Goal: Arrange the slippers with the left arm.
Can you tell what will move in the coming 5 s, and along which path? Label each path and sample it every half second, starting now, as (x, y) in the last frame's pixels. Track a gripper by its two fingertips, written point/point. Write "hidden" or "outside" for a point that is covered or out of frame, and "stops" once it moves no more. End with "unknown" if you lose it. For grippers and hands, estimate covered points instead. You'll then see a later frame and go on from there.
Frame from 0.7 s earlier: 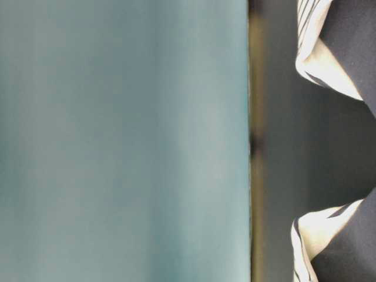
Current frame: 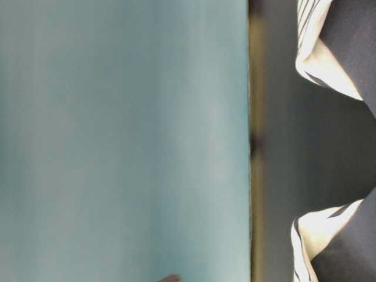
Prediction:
striped navy slipper: (342, 250) (342, 250) (342, 250) (320, 244) (293, 236) (266, 228) (293, 220) (336, 212) (334, 202) stops
black robot gripper: outside outside (305, 250)/(293, 245) (288, 239)/(278, 234) (267, 224)/(259, 221) (245, 209)/(240, 208) (270, 201)/(266, 200) (309, 195)/(304, 193) (307, 188)/(302, 187) (320, 190)/(303, 187) (322, 182)/(286, 168)

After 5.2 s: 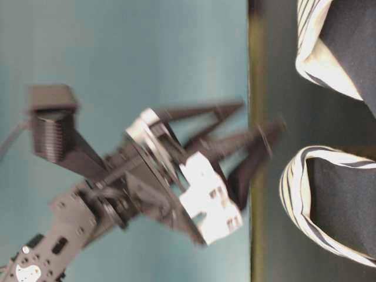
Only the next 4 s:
striped navy slipper: (342, 44) (342, 44) (341, 44) (326, 47) (254, 72) (262, 81) (271, 89) (286, 94) (321, 89)
black robot gripper: (284, 125)/(244, 104) (330, 51)/(287, 38) (350, 8)/(315, 0) (302, 5)/(295, 4) (238, 71)/(234, 70) (246, 81)/(242, 80) (254, 92)/(251, 91) (264, 98)/(261, 98) (280, 92)/(278, 93)

